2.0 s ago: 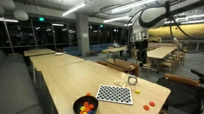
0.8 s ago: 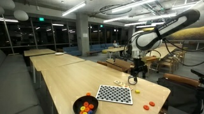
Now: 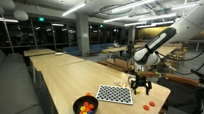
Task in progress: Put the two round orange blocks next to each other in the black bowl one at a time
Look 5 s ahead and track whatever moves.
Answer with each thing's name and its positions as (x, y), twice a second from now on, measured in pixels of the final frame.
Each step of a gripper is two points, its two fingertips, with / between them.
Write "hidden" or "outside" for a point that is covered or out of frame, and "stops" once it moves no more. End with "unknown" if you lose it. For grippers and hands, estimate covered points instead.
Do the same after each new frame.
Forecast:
gripper: (147, 95)/(136, 95) (149, 100)/(137, 100) (153, 106)/(140, 105) (154, 107)/(141, 107) (152, 107)/(140, 106) (152, 107)/(140, 106) (151, 107)/(139, 106) (150, 108)/(138, 106) (152, 109)/(139, 107) stops

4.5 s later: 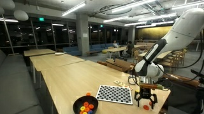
round orange block: (146, 107) (146, 107) (146, 107) (145, 107) (144, 107) (138, 101) (125, 91) (114, 85) (107, 84) (101, 84) (93, 87)
gripper: (152, 109)/(139, 107) (153, 108)/(140, 107) (152, 108)/(139, 106) (150, 108)/(140, 107) (146, 107)/(141, 106) (142, 103)/(137, 102) (126, 89)/(123, 89) (115, 85)/(112, 86) (108, 84)/(107, 85) (101, 83)/(101, 85) (92, 83)/(92, 85)

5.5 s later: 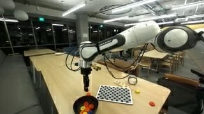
round orange block: (86, 90) (86, 95) (88, 106) stops
gripper: (86, 89)/(87, 91) (85, 94)/(87, 96) (88, 90)/(92, 93) (102, 80)/(104, 83) (119, 81)/(119, 85) (139, 90)/(136, 96) (152, 98)/(146, 104) (157, 102)/(147, 106) (159, 103)/(148, 106) stops

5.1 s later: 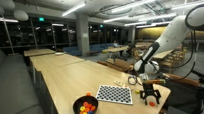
round orange block: (152, 104) (152, 104) (152, 104) (148, 101) (131, 92) (116, 87) (105, 86) (96, 86) (89, 87) (88, 89) (90, 91)
gripper: (159, 104)/(148, 105) (158, 104)/(147, 105) (157, 105)/(150, 106) (153, 103)/(148, 103) (133, 91)/(130, 92) (117, 87)/(115, 89) (108, 86)/(107, 88) (98, 85)/(97, 87) (90, 86)/(90, 88) (88, 89)/(91, 90) (93, 92)/(97, 91)

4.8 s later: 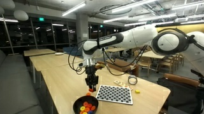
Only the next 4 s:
round orange block: (91, 90) (89, 92) (87, 99) (85, 109) stops
gripper: (92, 91)/(95, 91) (91, 93)/(95, 92) (87, 93)/(90, 93) (90, 87)/(95, 87) (104, 71)/(107, 73) (120, 67)/(121, 70) (132, 69)/(134, 73) (136, 70)/(138, 74) (140, 69)/(139, 74)

